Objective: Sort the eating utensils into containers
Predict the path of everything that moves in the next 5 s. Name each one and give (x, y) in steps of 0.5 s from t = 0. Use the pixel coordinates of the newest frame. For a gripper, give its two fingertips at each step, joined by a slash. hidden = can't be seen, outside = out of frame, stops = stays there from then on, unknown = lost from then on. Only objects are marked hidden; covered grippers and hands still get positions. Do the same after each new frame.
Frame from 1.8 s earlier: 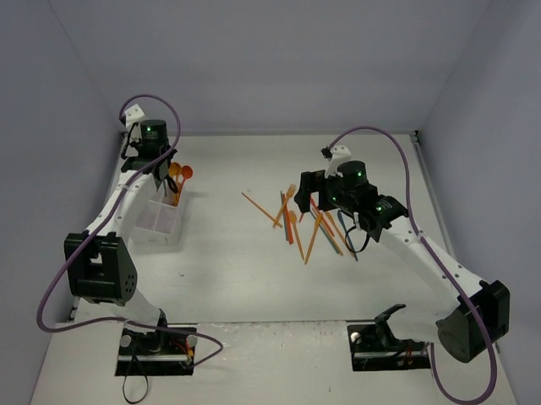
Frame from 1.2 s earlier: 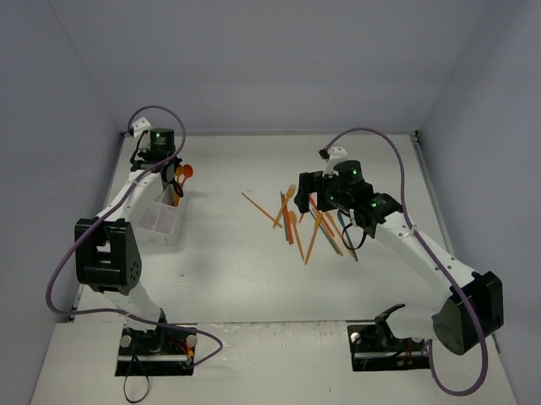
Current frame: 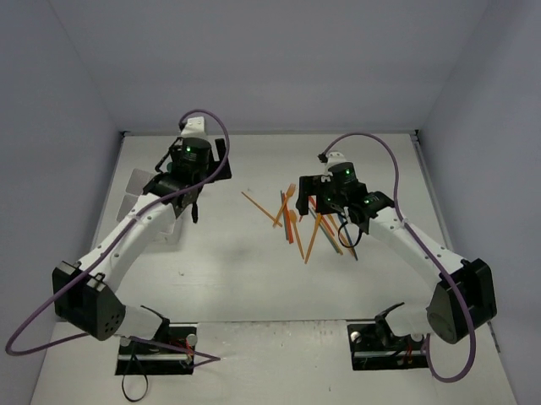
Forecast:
orange knife: (314, 237) (314, 237) (314, 237) (309, 222) (301, 205) (286, 199) (278, 197) (270, 195) hidden hidden (147, 177)
robot's left gripper: (195, 169)/(224, 165) (230, 210)/(256, 213) (227, 221)/(253, 224) (222, 221)/(248, 224) (246, 195)/(271, 199) (266, 178)/(285, 180) (277, 175)/(280, 174) (221, 160)/(224, 159) (124, 133)/(128, 133) (126, 140)/(129, 140) (123, 157)/(143, 155)
robot's right gripper: (297, 206)/(326, 202) (310, 226)/(328, 226) (312, 238)/(321, 240) (313, 235)/(315, 236) (297, 200)/(300, 199) (284, 200)/(287, 199) (280, 201)/(282, 200) (270, 204)/(298, 192) (292, 200)/(321, 193) (301, 199)/(330, 193) (303, 211)/(328, 207)

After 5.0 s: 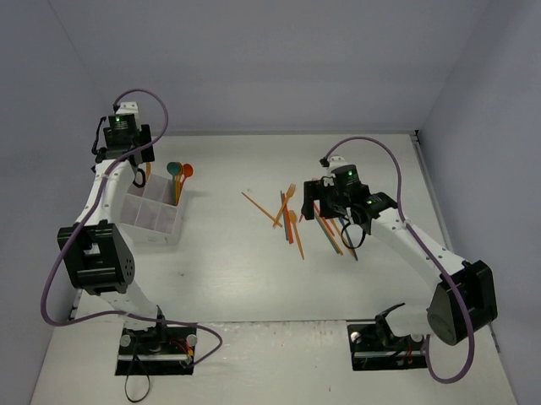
dark blue knife: (347, 235) (347, 235) (347, 235) (353, 230) (321, 189) (290, 197) (287, 197) (240, 183) (158, 160) (142, 156) (143, 170)
robot's left gripper: (123, 157)/(143, 155) (142, 153)/(171, 148) (198, 189)/(225, 191) (212, 193)/(238, 195) (243, 171)/(266, 172) (271, 167)/(290, 166) (284, 169)/(286, 169) (252, 162)/(255, 162) (148, 134)/(151, 134) (126, 133)/(129, 133) (133, 158)/(143, 157)
robot's right gripper: (303, 211)/(328, 207) (343, 219)/(359, 223) (345, 228)/(353, 230) (353, 223)/(355, 224) (320, 181)/(322, 181) (286, 190)/(288, 188) (283, 191)/(285, 190) (275, 196)/(302, 184) (307, 199)/(336, 195) (312, 208)/(340, 203) (319, 213)/(351, 212)

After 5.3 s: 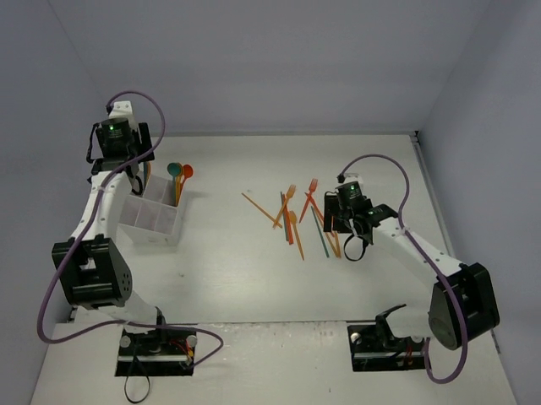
orange knife: (336, 231) (336, 231) (337, 231) hidden (329, 195) (298, 183) (294, 181) (263, 173) hidden hidden (141, 174)
robot's left gripper: (119, 153)/(144, 149) (154, 155)/(182, 153) (159, 167)/(188, 165) (178, 171)/(206, 169) (240, 173)/(264, 174) (274, 169)/(297, 171) (292, 178)/(297, 178) (272, 171)/(276, 172) (162, 147)/(166, 147) (133, 152)/(137, 152) (132, 161)/(142, 161)
robot's right gripper: (327, 224)/(348, 225) (334, 241)/(343, 241) (336, 240)/(342, 240) (341, 237)/(344, 237) (322, 200)/(324, 199) (296, 196)/(299, 195) (292, 197)/(295, 196) (284, 198)/(306, 191) (297, 201)/(319, 195) (312, 200)/(334, 197) (318, 207)/(338, 205)

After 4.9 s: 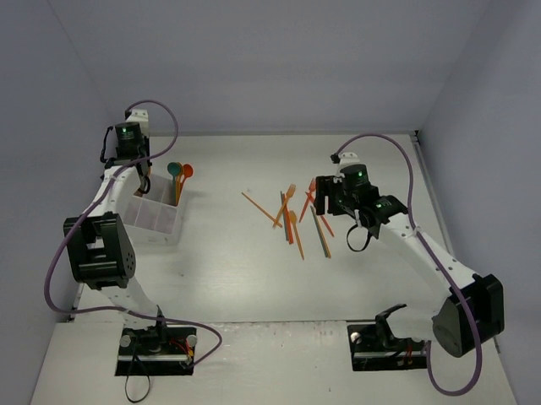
red-orange knife: (320, 214) (320, 214) (320, 214) (325, 214) (336, 215) (300, 207) (281, 201) (271, 194) (189, 170) hidden hidden
robot's left gripper: (133, 157)/(141, 157) (128, 157)/(148, 154) (168, 180)/(188, 178) (178, 190)/(198, 188) (201, 185)/(219, 182) (247, 177)/(267, 175) (266, 177)/(281, 176) (271, 175)/(274, 175) (194, 146)/(197, 146) (139, 137)/(142, 137) (132, 155)/(138, 155)
robot's right gripper: (316, 203)/(337, 201) (322, 212)/(337, 211) (320, 218)/(332, 217) (325, 217)/(328, 216) (337, 226)/(339, 226) (295, 208)/(297, 207) (279, 204)/(281, 203) (269, 205)/(282, 199) (272, 207)/(296, 199) (287, 206)/(312, 199) (298, 205)/(323, 199)

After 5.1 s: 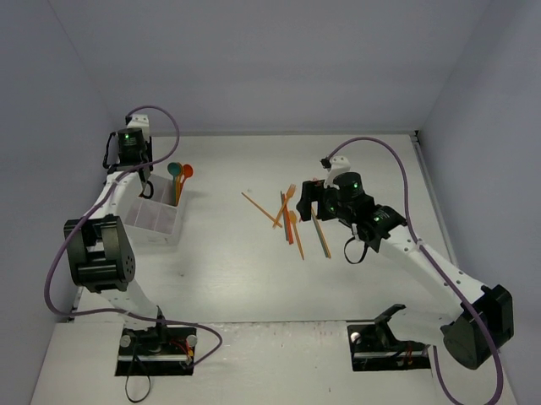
orange fork: (297, 234) (297, 234) (297, 234) (298, 231) (301, 221) (293, 204) (283, 199) (278, 198) (274, 197) (220, 187) hidden
robot's left gripper: (130, 161)/(141, 161) (129, 159)/(158, 154) (164, 185)/(194, 181) (168, 194)/(198, 190) (174, 195)/(203, 192) (219, 186)/(245, 184) (253, 183)/(276, 180) (268, 178)/(282, 176) (276, 173)/(279, 173) (234, 169)/(237, 169) (165, 177)/(169, 177)
robot's right gripper: (298, 206)/(323, 201) (303, 214)/(314, 212) (296, 238)/(307, 237) (298, 237)/(303, 237) (300, 232)/(303, 231) (293, 205)/(295, 204) (283, 206)/(285, 205) (278, 205)/(281, 204) (276, 204)/(280, 202) (269, 210)/(292, 200) (281, 211)/(305, 203)

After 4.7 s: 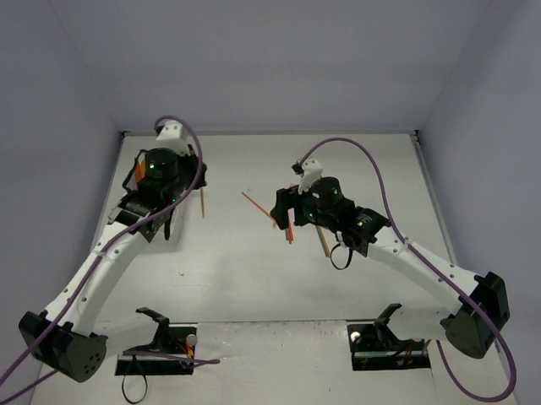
orange fork: (201, 184) hidden hidden hidden hidden hidden hidden hidden (158, 211) hidden hidden
red-orange fork: hidden hidden hidden (309, 199) (309, 199) (309, 199) (309, 199) (309, 199) (309, 199) (311, 199) (299, 191)
robot's left gripper: (201, 166)/(204, 165) (161, 178)/(165, 177) (164, 179)/(168, 178) (152, 157)/(156, 157) (158, 170)/(161, 170) (157, 175)/(161, 175) (154, 181)/(162, 180) (144, 182)/(169, 180) (156, 188)/(181, 185) (166, 201)/(190, 199) (190, 204)/(213, 204)
robot's right gripper: (272, 212)/(295, 202) (284, 212)/(307, 204) (295, 214)/(319, 207) (294, 215)/(318, 208) (294, 216)/(317, 209) (294, 215)/(318, 209) (295, 215)/(319, 209) (309, 203)/(328, 204) (306, 197)/(321, 199) (313, 197)/(315, 198) (306, 185)/(309, 186)

